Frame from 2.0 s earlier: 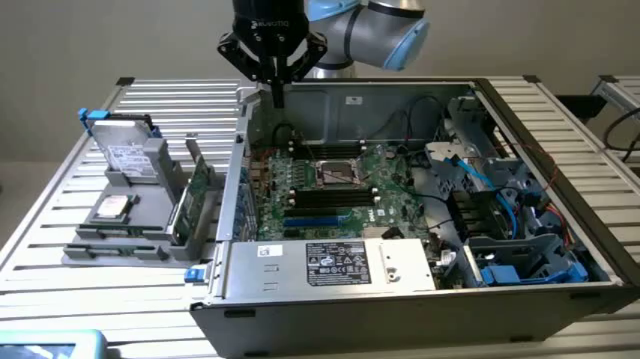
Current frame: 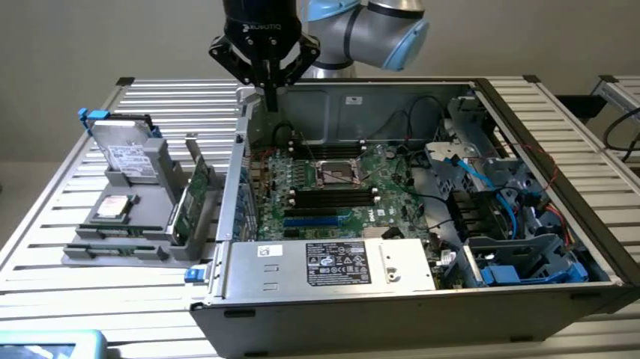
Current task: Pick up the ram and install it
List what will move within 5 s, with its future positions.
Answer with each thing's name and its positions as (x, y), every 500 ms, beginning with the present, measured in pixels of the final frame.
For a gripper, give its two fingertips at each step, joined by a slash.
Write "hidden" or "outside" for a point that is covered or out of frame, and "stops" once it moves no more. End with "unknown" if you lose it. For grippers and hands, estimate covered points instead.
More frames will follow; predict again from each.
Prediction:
gripper: (271, 108)/(271, 108) (256, 111)/(256, 111) (242, 116)/(241, 116) (228, 122)/(228, 122) (217, 128)/(216, 128) (207, 135)/(206, 135) (197, 141)/(196, 141) (187, 146)/(187, 146) (177, 151)/(176, 151) (168, 156)/(168, 156) (160, 160)/(160, 160)

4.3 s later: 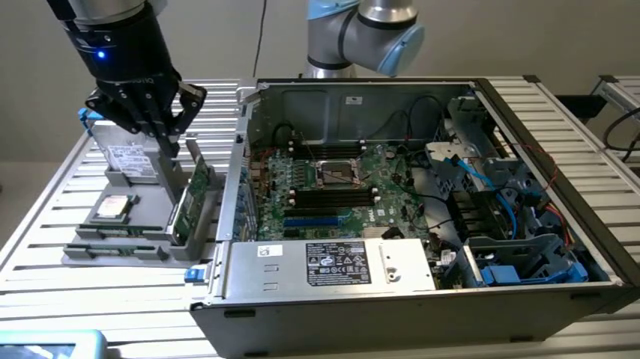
gripper: (171, 154)/(171, 154) (164, 159)/(163, 159) (154, 162)/(154, 162) (144, 164)/(144, 164) (134, 168)/(134, 168) (127, 173)/(127, 173) (118, 178)/(117, 178) (109, 183)/(108, 183) (98, 185)/(98, 185) stops

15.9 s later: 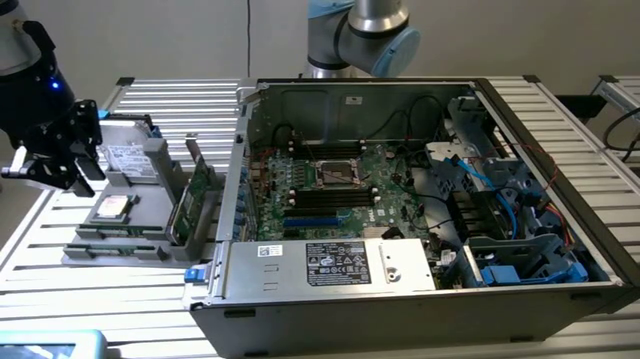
gripper: (98, 181)/(87, 197) (99, 186)/(89, 201) (98, 191)/(88, 206) (100, 197)/(90, 212) (103, 202)/(93, 217) (105, 206)/(96, 222) (107, 211)/(98, 226) (110, 215)/(101, 230) (113, 218)/(104, 234) (116, 223)/(108, 238) (118, 228)/(110, 243)

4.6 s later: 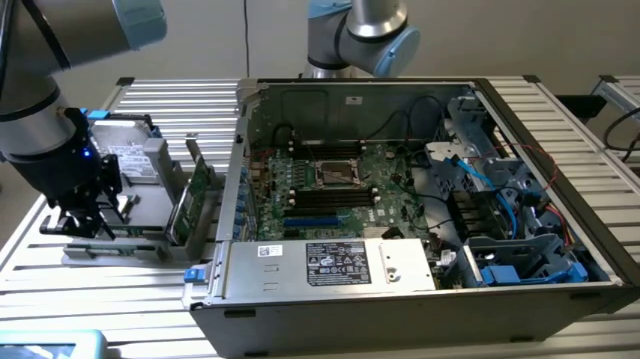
green RAM stick: (115, 251) (115, 251) (115, 251) (115, 251) (115, 251) (115, 251) (115, 251) (115, 250) (114, 248) (113, 246) (106, 238)
gripper: (116, 224)/(108, 239) (118, 229)/(110, 244) (121, 233)/(113, 248) (124, 236)/(116, 252) (125, 239)/(118, 254) (126, 240)/(119, 255) (127, 241)/(120, 256) (128, 241)/(120, 256) (125, 245)/(121, 253) (119, 243)/(118, 246) (113, 236)/(112, 239)

